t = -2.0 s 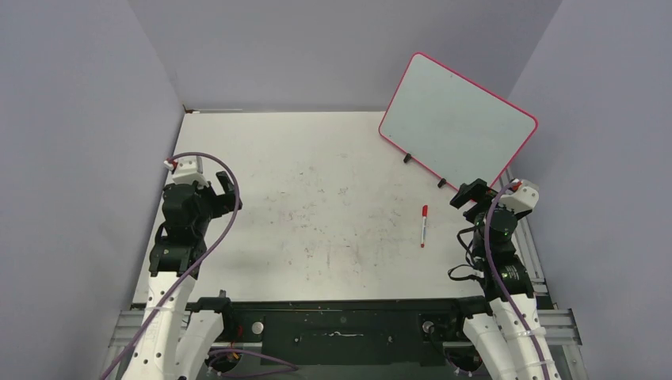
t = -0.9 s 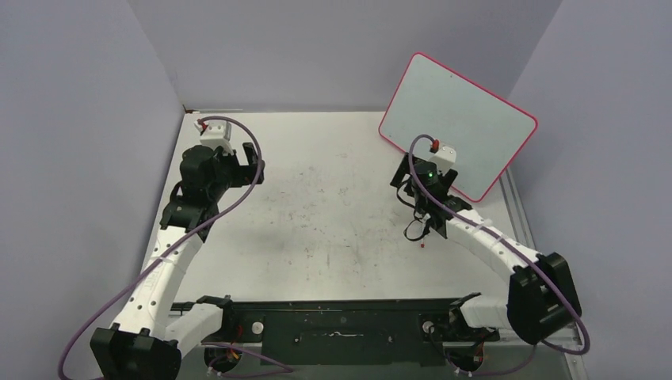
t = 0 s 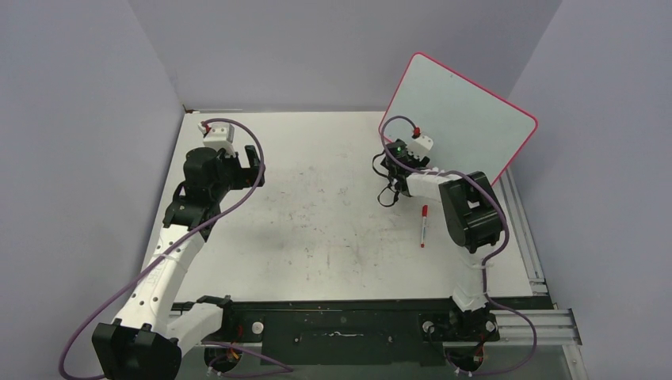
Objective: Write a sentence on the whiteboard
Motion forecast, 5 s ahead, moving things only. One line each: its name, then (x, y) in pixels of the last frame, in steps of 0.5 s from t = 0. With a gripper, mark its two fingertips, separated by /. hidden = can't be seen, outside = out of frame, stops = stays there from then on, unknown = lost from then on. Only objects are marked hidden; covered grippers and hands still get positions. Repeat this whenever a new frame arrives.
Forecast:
red-framed whiteboard: (455, 127) (455, 127) (455, 127) (455, 127) (455, 127) (448, 127) (431, 130) (400, 140) (378, 152) (372, 164) (373, 166)
robot's left gripper: (230, 165)/(263, 165) (232, 165)/(264, 165) (234, 165)/(266, 165) (234, 165)/(266, 165) (234, 165)/(266, 165) (235, 165)/(267, 166) (237, 167)/(268, 167) (246, 185)/(276, 188) (256, 188)/(283, 194) (269, 190)/(294, 199) (271, 190)/(295, 199)
robot's right gripper: (394, 160)/(409, 170) (399, 155)/(413, 163) (402, 157)/(413, 163) (406, 157)/(413, 162) (405, 158)/(410, 161) (401, 165)/(406, 167) (390, 174)/(396, 175) (366, 188)/(371, 188) (355, 211)/(360, 209) (359, 222)/(364, 220) (353, 220)/(373, 212)

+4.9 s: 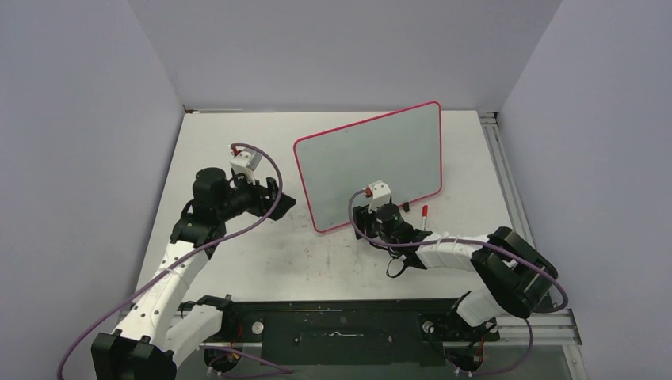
white marker pen: (423, 227) hidden (423, 227) (423, 227) (423, 227) (426, 224) (422, 222) (380, 250) (356, 287) (351, 294) (351, 296)
red marker cap: (424, 211) hidden hidden hidden hidden hidden hidden (369, 233) (340, 273) (331, 283) (332, 286)
robot's left gripper: (271, 190)/(295, 199) (257, 185)/(285, 195) (257, 186)/(286, 198) (257, 185)/(286, 198) (258, 186)/(287, 199) (257, 186)/(286, 199) (273, 195)/(299, 217) (318, 234)/(331, 270) (330, 257)/(334, 294) (332, 272)/(333, 297) (332, 276)/(333, 292)
robot's right gripper: (353, 220)/(371, 213) (372, 211)/(397, 207) (419, 211)/(442, 217) (421, 225)/(436, 229) (421, 231)/(432, 233) (422, 230)/(426, 231) (420, 222)/(425, 222) (379, 255)/(383, 254) (357, 289)/(360, 288) (350, 295)/(353, 293) (350, 297)/(352, 295)

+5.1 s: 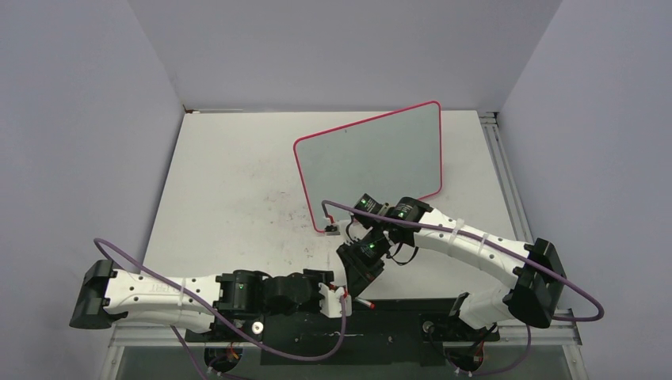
white marker pen: (351, 296) (348, 287) (341, 268) (340, 268) (340, 269) (341, 269) (341, 269) (344, 267) (346, 264) (350, 259) (355, 256)
robot's left gripper: (332, 276)/(332, 291) (330, 285)/(330, 290) (322, 267)/(324, 271) (326, 268)/(327, 272) (328, 273)/(329, 277) (329, 275)/(330, 279) (330, 276)/(330, 279) (335, 271)/(335, 275) (337, 267)/(338, 271) (341, 262)/(342, 266) (345, 258)/(346, 262)
robot's right gripper: (350, 298)/(353, 296) (347, 299)/(354, 293) (349, 257)/(368, 246) (345, 256)/(363, 246) (337, 270)/(345, 263) (341, 269)/(345, 266) (344, 269)/(346, 267) (349, 264)/(351, 262) (352, 260)/(355, 257) (357, 255)/(359, 252) (360, 251)/(363, 248)

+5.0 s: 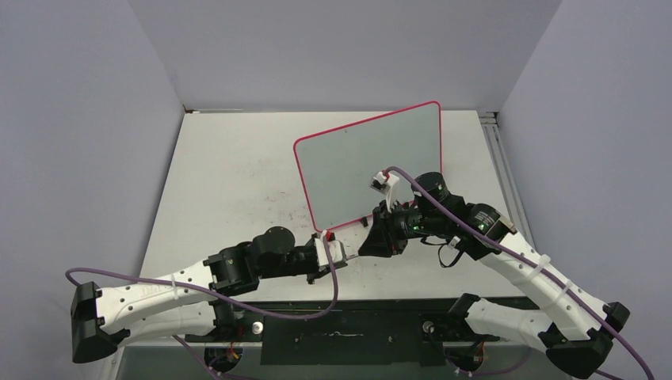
white marker pen: (355, 256) (363, 250) (367, 249) (383, 227) (389, 217) (394, 214) (396, 214) (397, 213) (391, 206) (371, 197) (357, 179)
red marker cap: hidden hidden hidden (310, 242) hidden hidden hidden hidden (286, 247) stops
robot's left gripper: (345, 258)/(346, 262) (337, 263)/(338, 267) (325, 267)/(326, 271) (314, 249)/(316, 252) (281, 238)/(285, 238) (279, 248)/(283, 247) (278, 248)/(288, 247) (270, 241)/(295, 239) (270, 207)/(295, 206) (282, 179)/(299, 180) (291, 170)/(302, 172)
robot's right gripper: (361, 251)/(363, 248) (367, 246)/(370, 243) (371, 244)/(374, 241) (380, 225)/(384, 223) (387, 215)/(392, 213) (394, 212)/(398, 210) (394, 214)/(398, 212) (395, 213)/(400, 211) (393, 206)/(397, 204) (374, 198)/(378, 196) (360, 178)/(364, 177)

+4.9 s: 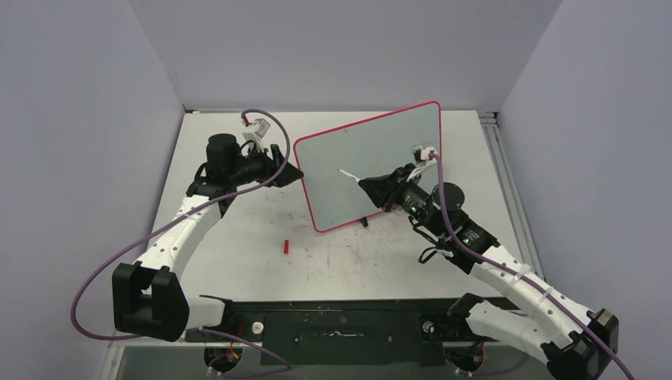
white marker pen: (358, 180) (345, 176) (335, 171) (332, 164) (330, 163) (329, 162) (328, 161) (326, 161) (323, 163) (323, 168) (331, 170)
robot's right gripper: (361, 181)/(365, 179) (350, 172)/(354, 171) (336, 172)/(340, 170) (333, 166)/(337, 164) (330, 164)/(334, 162) (328, 162)/(333, 161) (328, 162)/(333, 161) (326, 161)/(330, 159) (323, 162)/(328, 161) (321, 167)/(325, 165) (330, 170)/(335, 169)

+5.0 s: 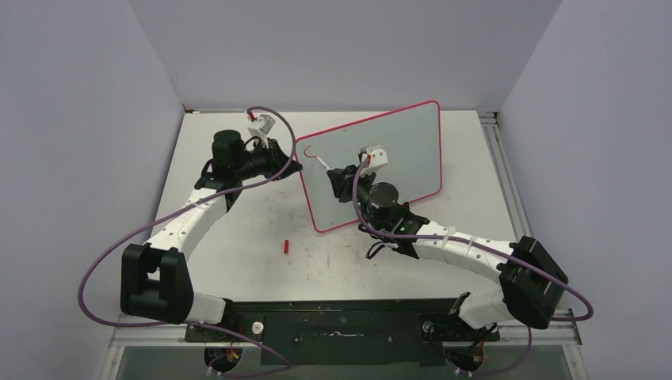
white marker pen: (331, 170) (330, 173) (326, 181) (324, 184) (332, 173) (334, 172) (332, 171) (331, 170) (335, 167) stops
robot's right gripper: (330, 170)/(335, 169) (331, 174)/(336, 173) (328, 180)/(332, 178) (322, 186)/(326, 184) (332, 174)/(337, 172) (333, 173)/(338, 171) (332, 171)/(337, 169) (331, 171)/(336, 169) (336, 167)/(341, 166) stops

